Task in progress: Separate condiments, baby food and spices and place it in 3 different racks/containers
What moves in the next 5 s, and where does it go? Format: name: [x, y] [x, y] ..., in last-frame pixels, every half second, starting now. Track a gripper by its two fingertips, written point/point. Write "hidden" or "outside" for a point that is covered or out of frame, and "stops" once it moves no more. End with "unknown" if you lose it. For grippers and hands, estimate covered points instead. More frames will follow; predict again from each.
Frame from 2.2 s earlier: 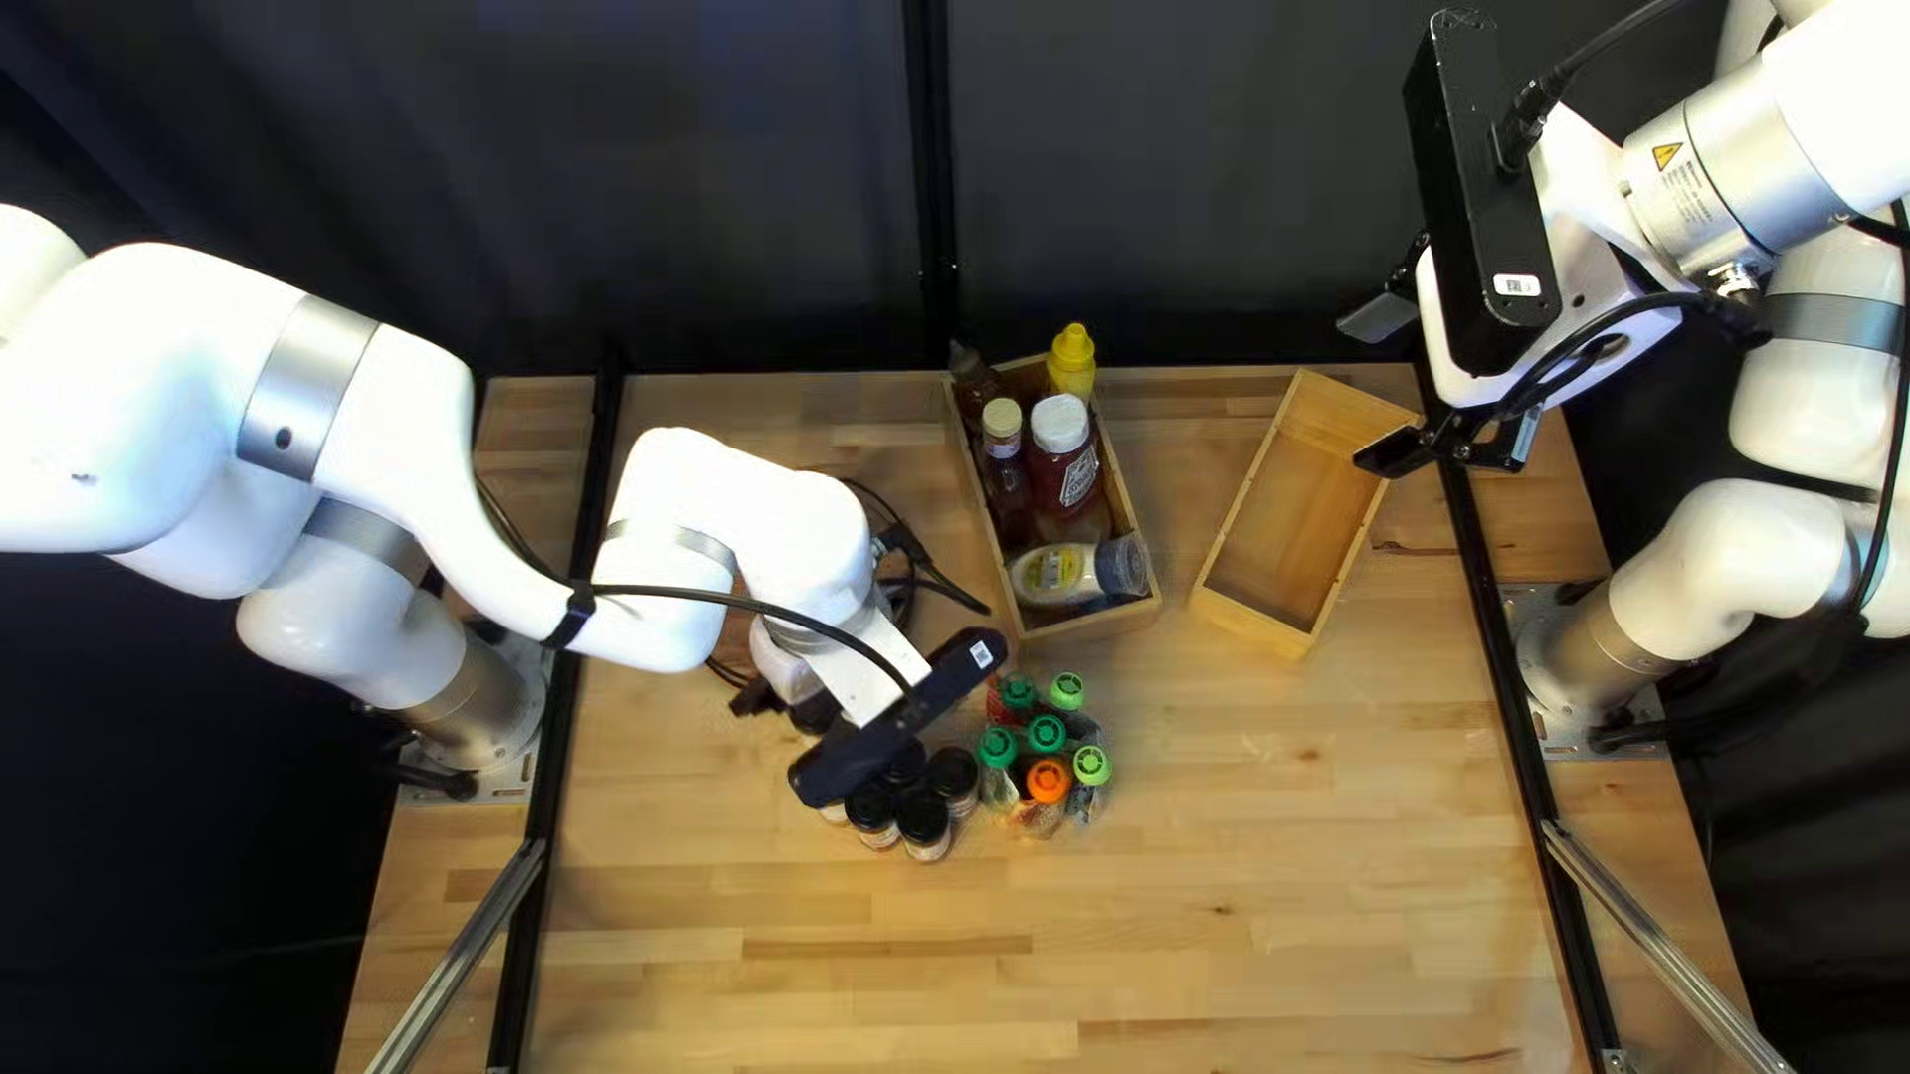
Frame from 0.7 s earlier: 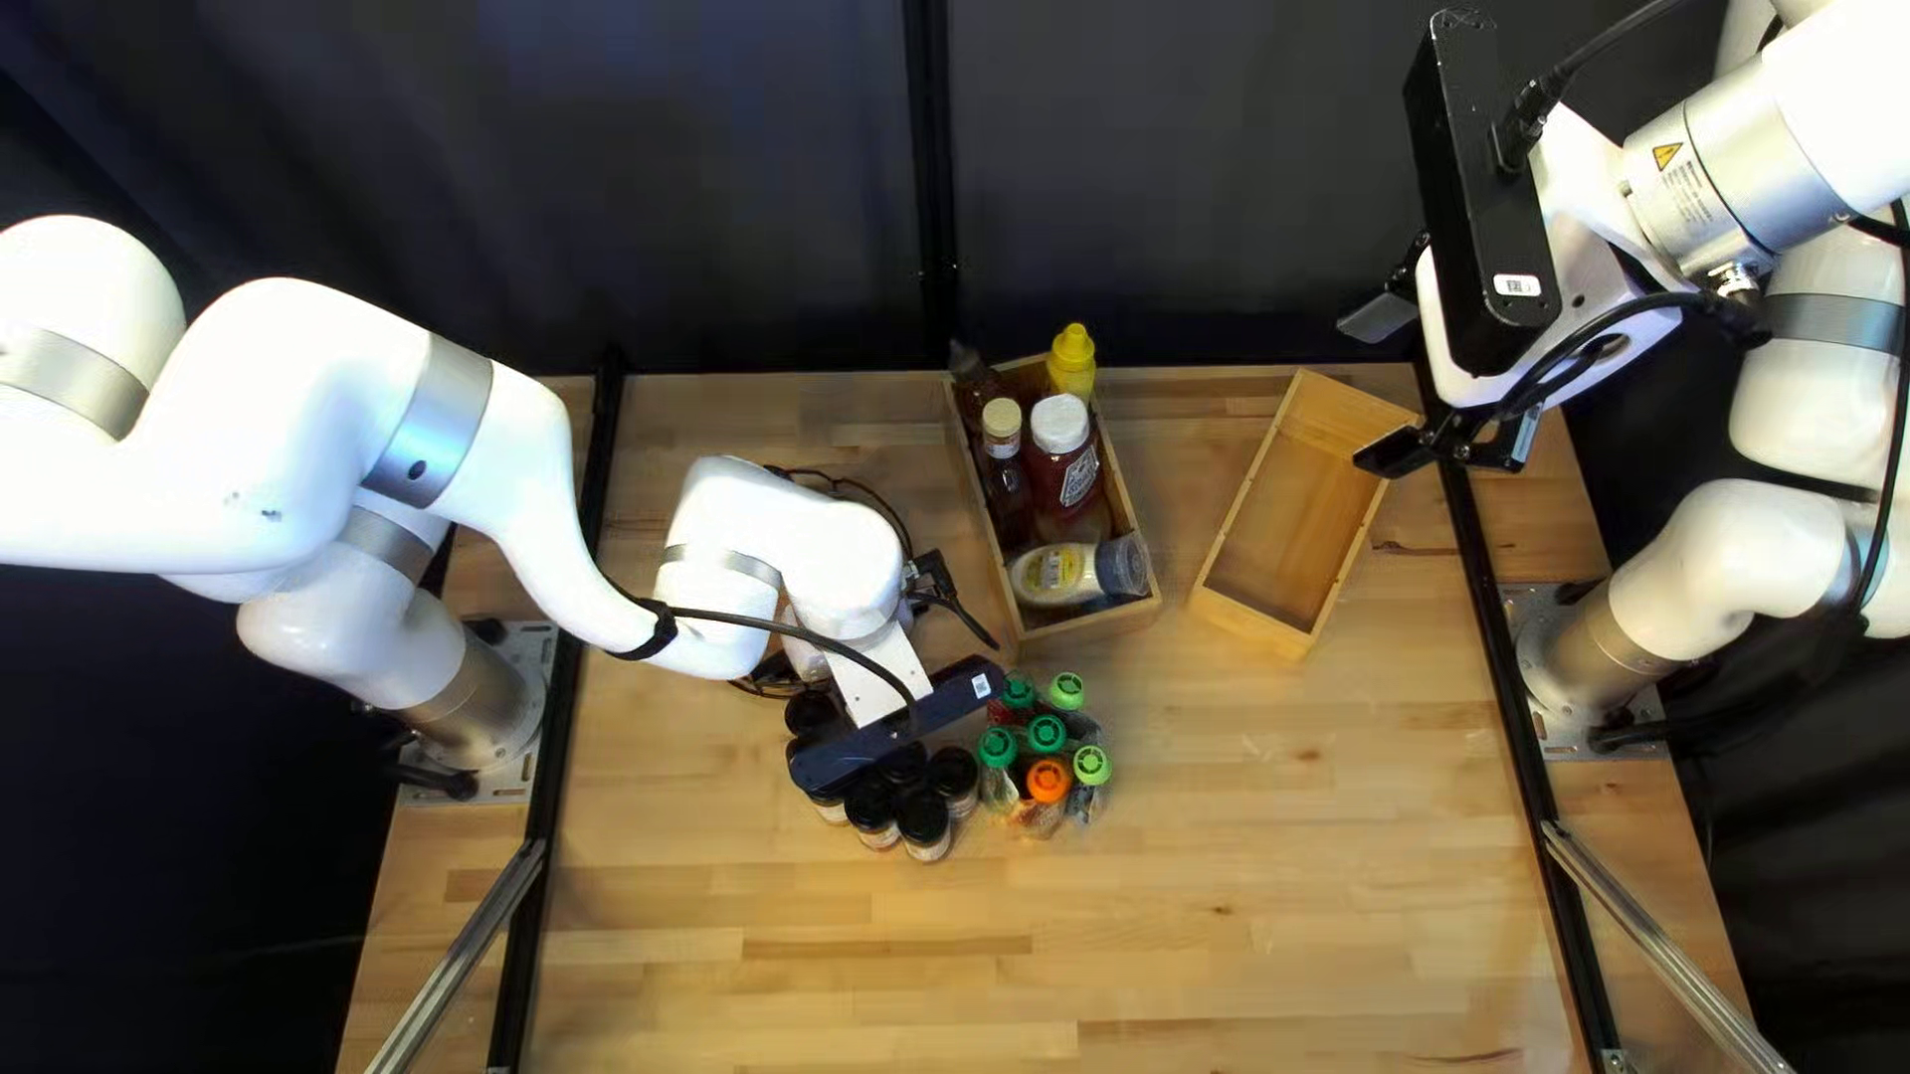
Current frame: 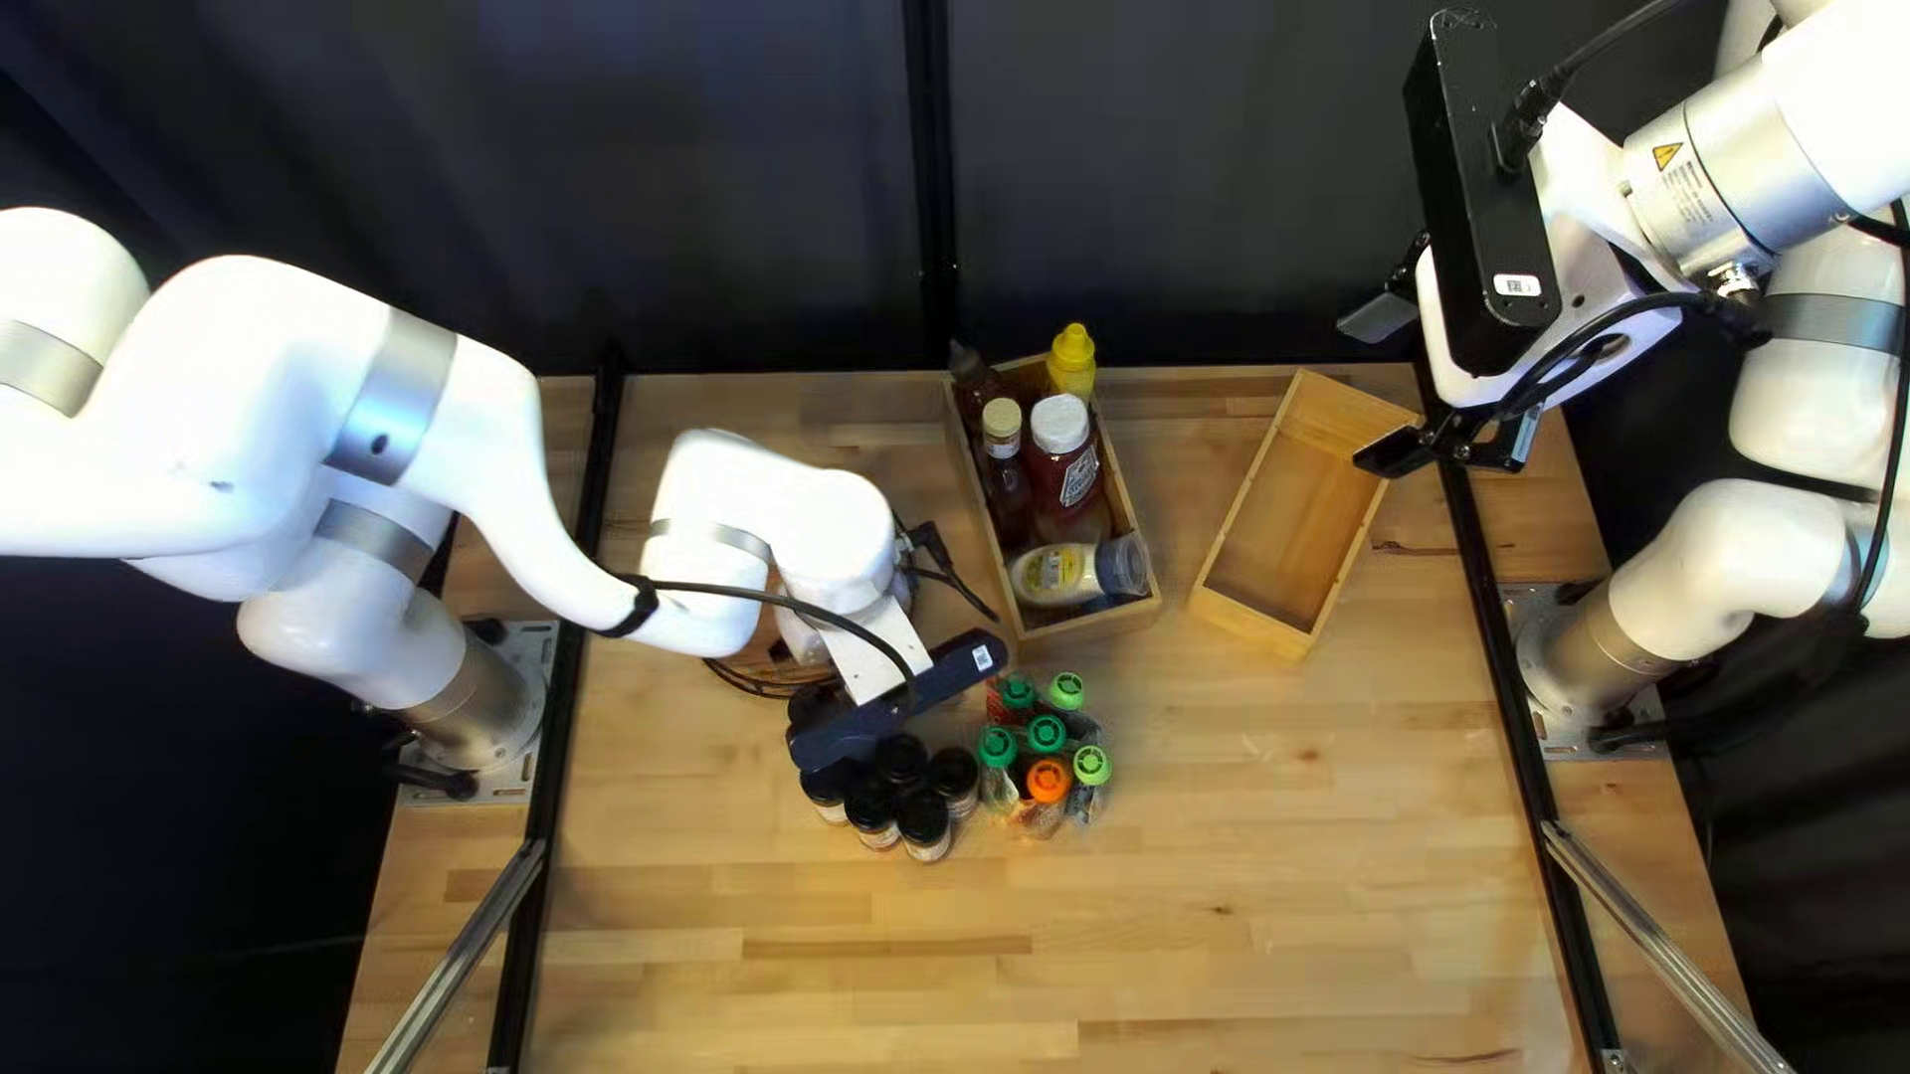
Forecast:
robot's left gripper: [845, 639]/[845, 639] [814, 610]/[814, 610] [808, 555]/[738, 609] [871, 589]/[787, 644] [905, 622]/[818, 668] [905, 637]/[817, 678] [866, 667]/[864, 668] [857, 665]/[857, 665] [763, 591]/[763, 591] [738, 538]/[738, 538] [741, 549]/[741, 549]

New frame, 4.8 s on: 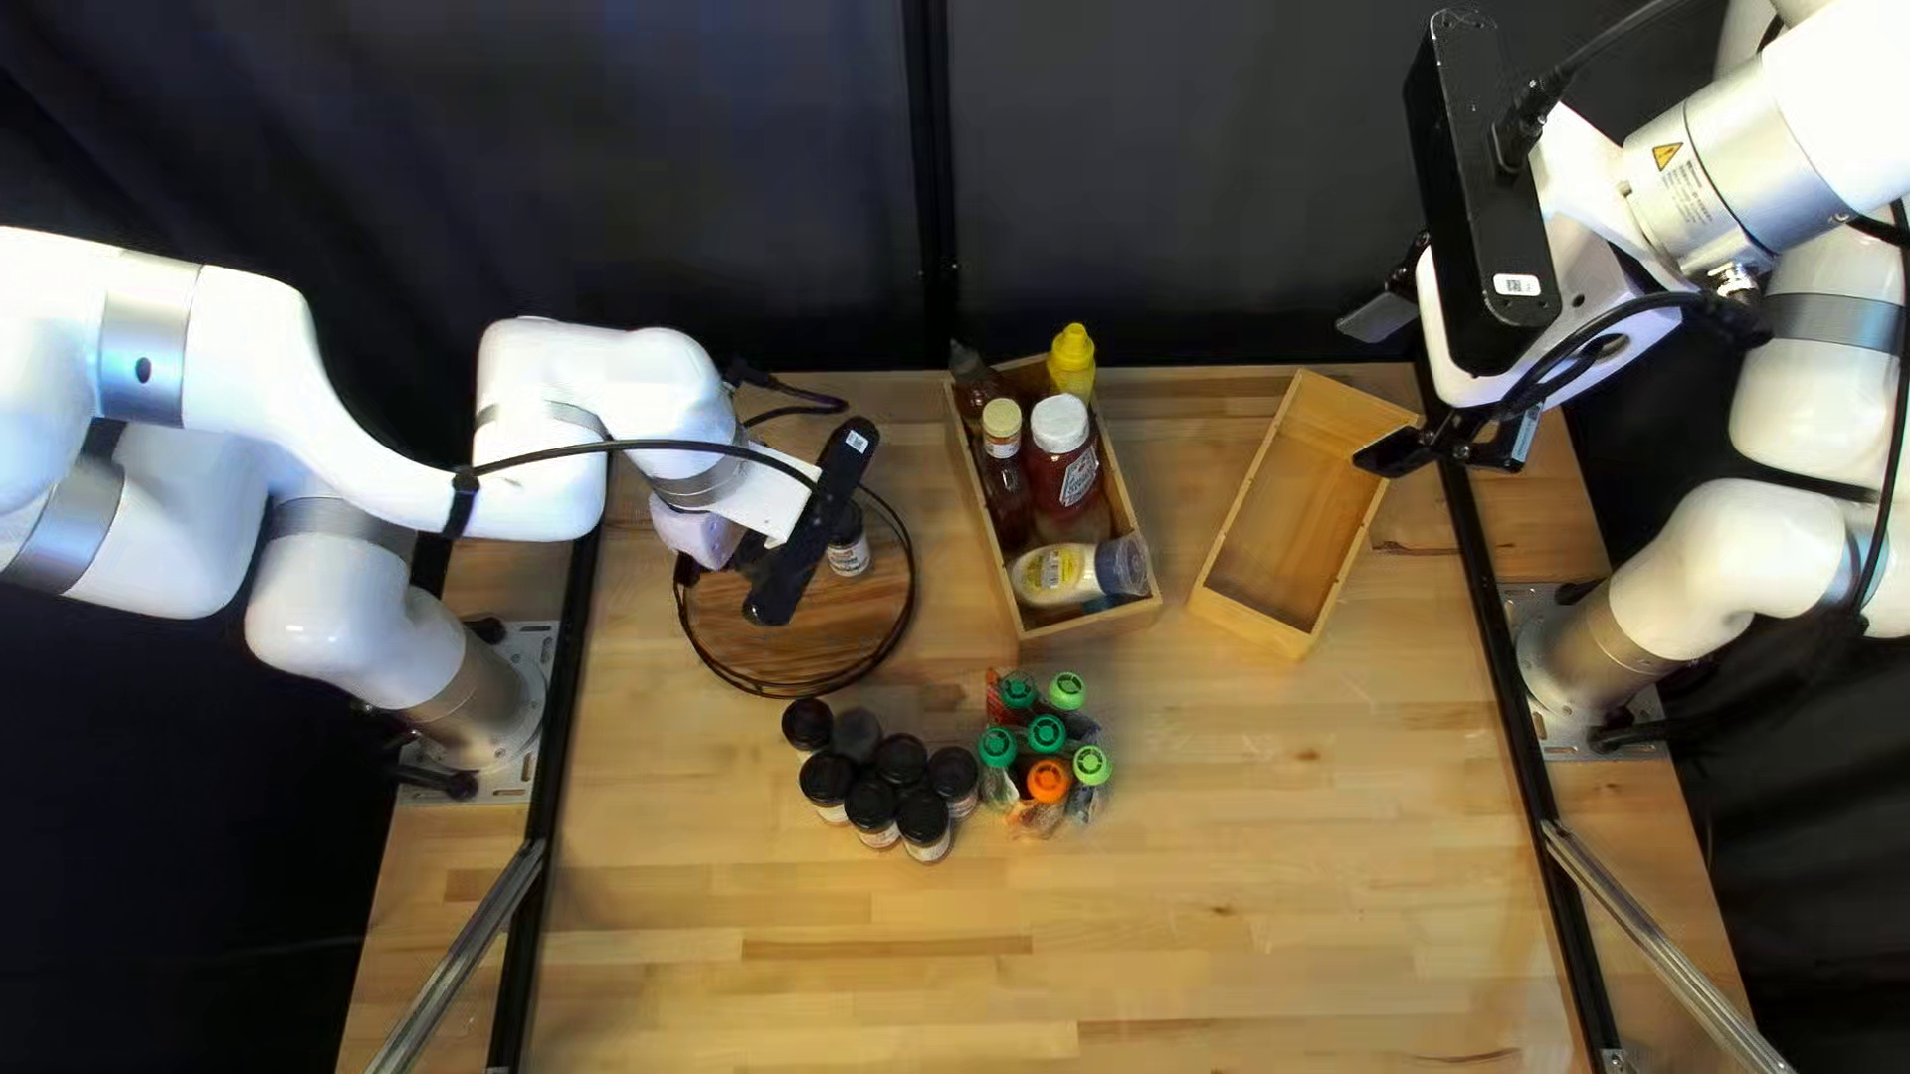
black-lidded spice jar: [812, 734] [812, 734] [812, 734] [812, 734] hidden hidden [812, 680] [821, 622] hidden hidden hidden
robot's left gripper: [738, 539]/[738, 539] [761, 513]/[720, 593] [779, 545]/[728, 634] [781, 660]/[732, 756] [808, 671]/[766, 763] [807, 726]/[807, 726] [794, 689]/[794, 689] [808, 591]/[808, 591] [814, 552]/[814, 552] [811, 567]/[815, 577] [793, 535]/[830, 626]

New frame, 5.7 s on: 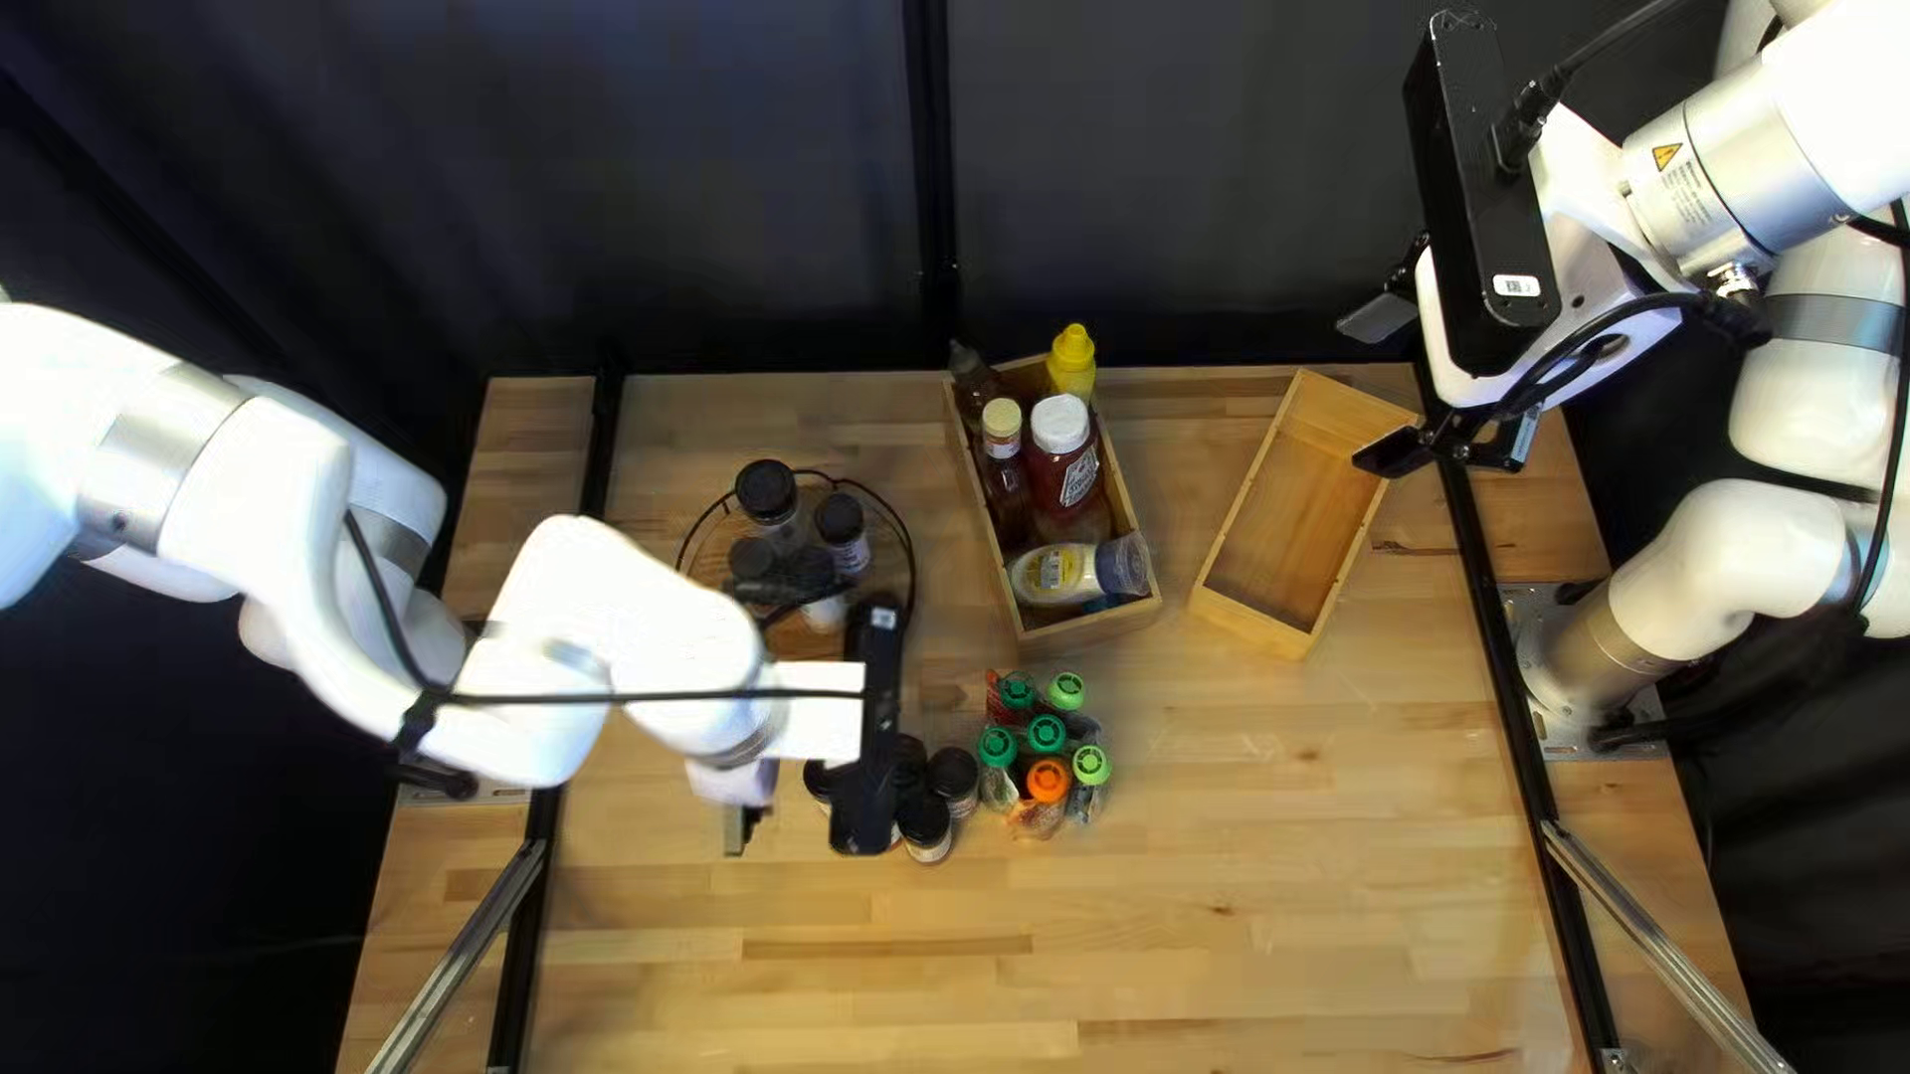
black-lidded spice jar: [830, 785] [830, 785] hidden hidden [770, 728] [753, 663] [758, 629] [773, 640] [776, 644] hidden hidden
robot's left gripper: [764, 694]/[754, 806] [772, 719]/[790, 824] [795, 716]/[817, 816] [811, 771]/[812, 774] [775, 746]/[776, 749] [713, 634]/[713, 634] [736, 619]/[736, 619] [747, 626]/[754, 638] [727, 596]/[773, 684] [774, 650]/[752, 756] [871, 663]/[816, 752]

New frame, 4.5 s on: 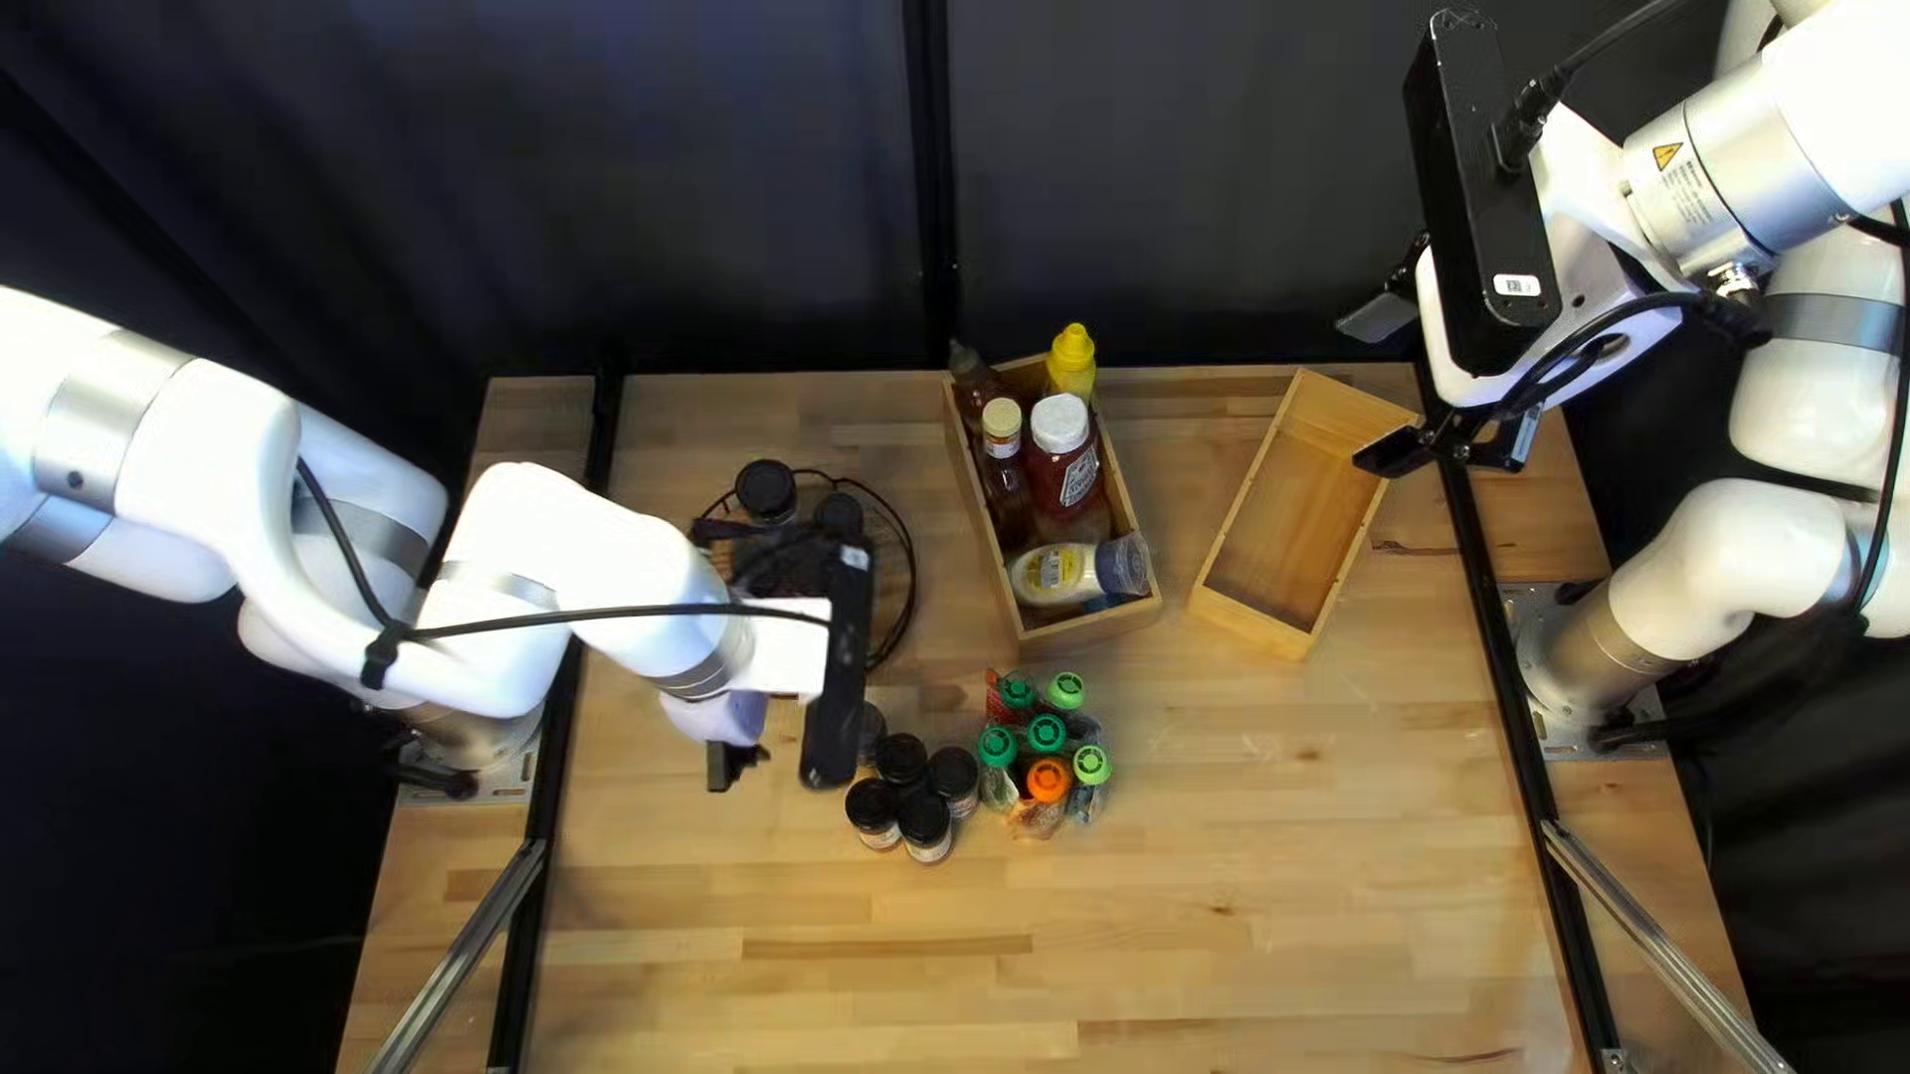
gray-lidded spice jar: [863, 737] hidden hidden hidden hidden hidden hidden hidden hidden hidden [851, 588]
robot's left gripper: [766, 646]/[751, 753] [866, 662]/[812, 753] [893, 680]/[840, 766] [862, 727]/[862, 727] [830, 681]/[830, 681] [858, 601]/[858, 601] [842, 568]/[842, 570] [843, 541]/[841, 600] [845, 533]/[840, 632] [840, 648]/[830, 758] [804, 757]/[830, 869]

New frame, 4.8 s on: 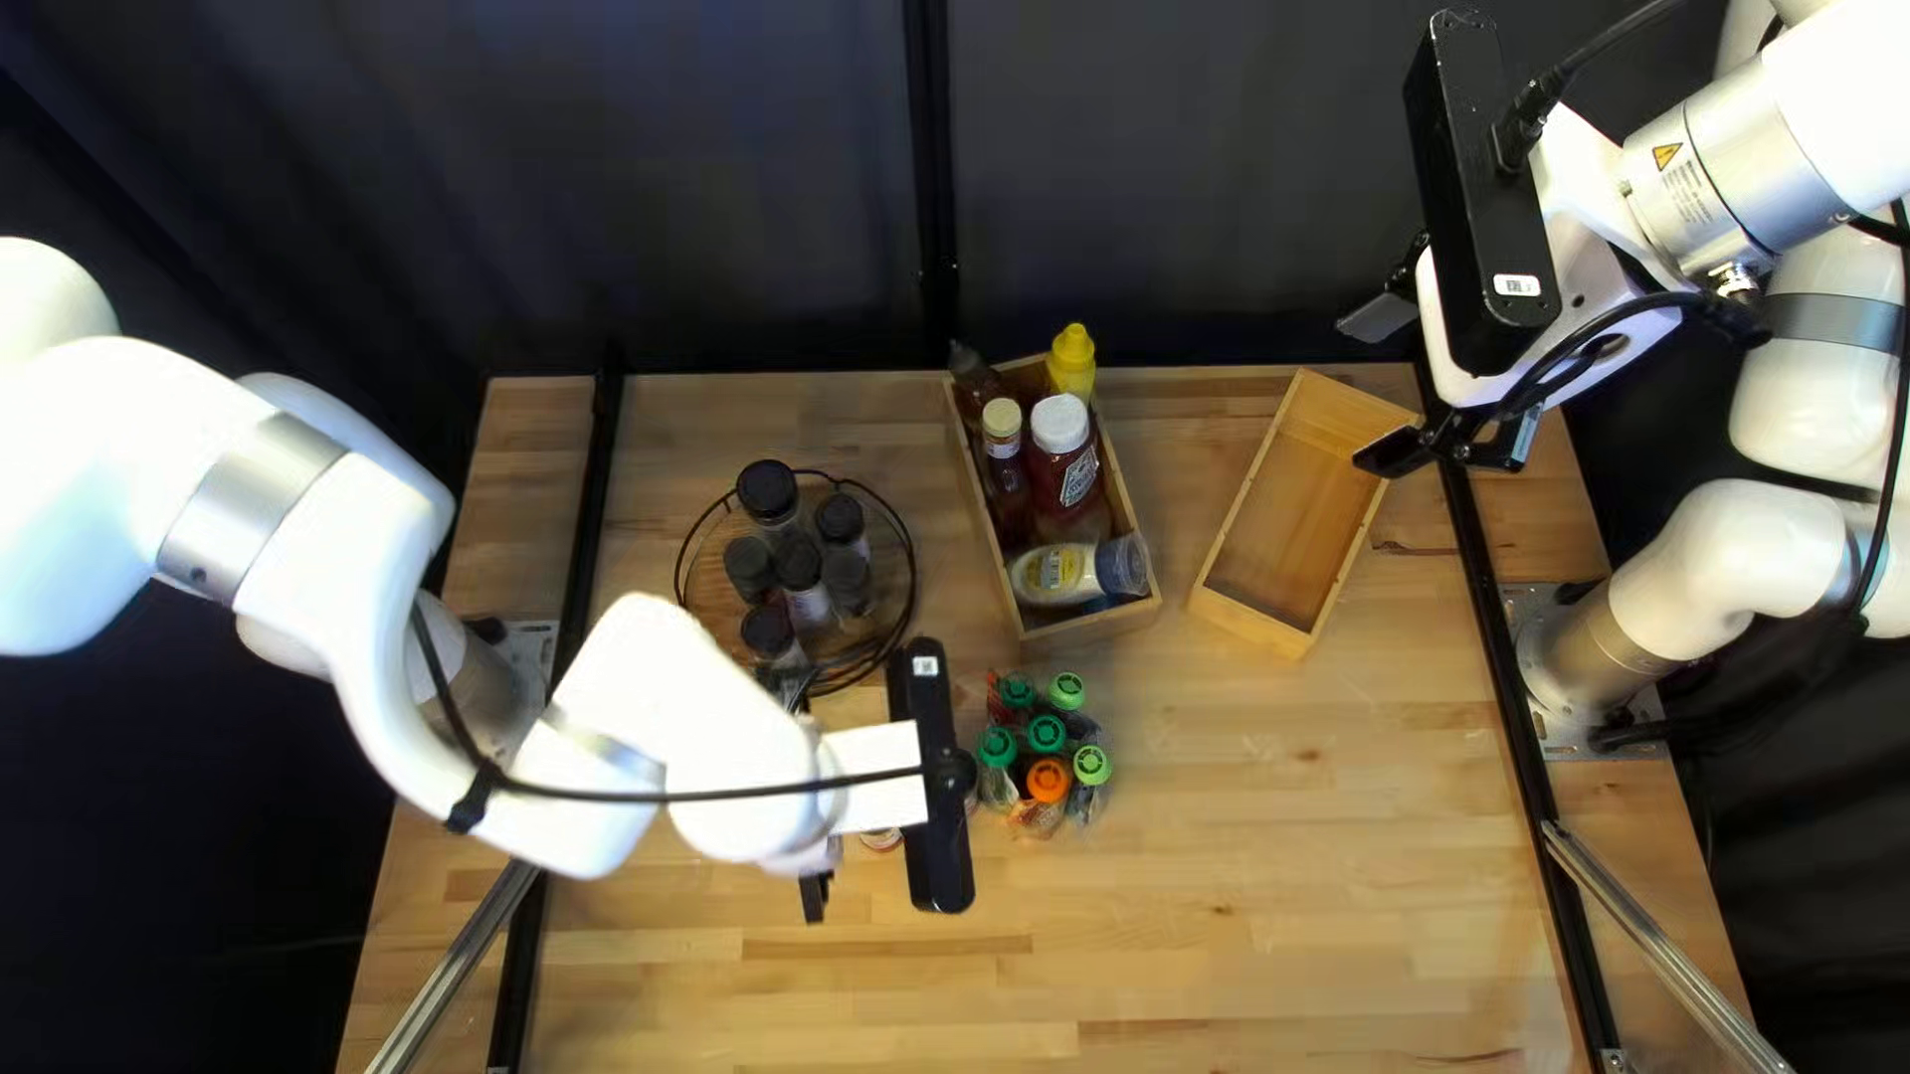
black-lidded spice jar: [874, 814] [874, 814] [872, 814] [870, 814] [844, 802] [741, 748] [689, 647] hidden hidden hidden hidden
robot's left gripper: [811, 736]/[822, 852] [814, 743]/[849, 846] [842, 745]/[876, 846] [861, 801]/[865, 814] [835, 792]/[839, 807] [715, 727]/[717, 733] [669, 612]/[671, 616] [703, 595]/[706, 602] [707, 594]/[722, 623] [687, 561]/[731, 649] [744, 625]/[760, 737]

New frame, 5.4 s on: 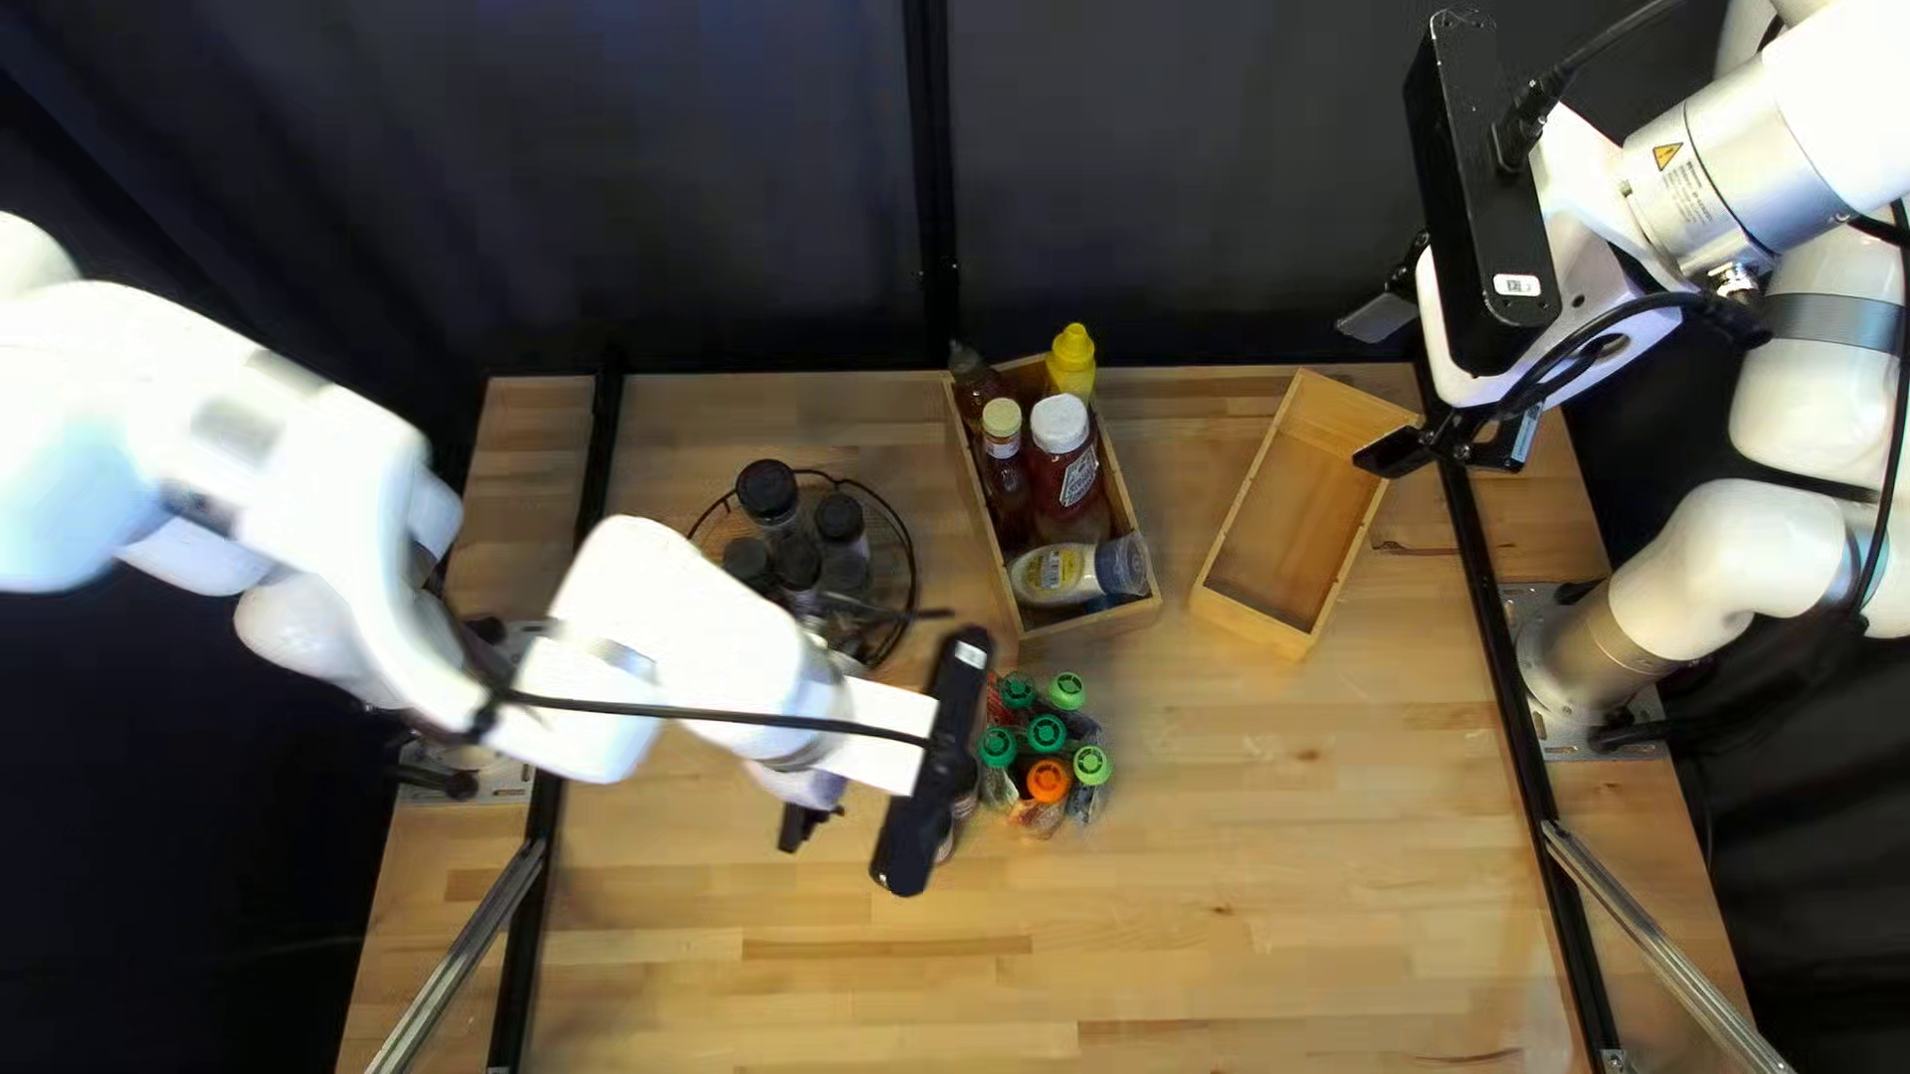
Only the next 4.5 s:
black-lidded spice jar: hidden hidden hidden hidden [833, 677] hidden hidden hidden hidden [827, 629]
robot's left gripper: [862, 694]/[827, 803] [914, 703]/[870, 799] [900, 749]/[888, 774] [884, 750]/[884, 750] [826, 668]/[826, 668] [813, 627]/[813, 627] [813, 617]/[809, 630] [829, 582]/[799, 680] [883, 655]/[851, 761] [881, 757]/[906, 872]

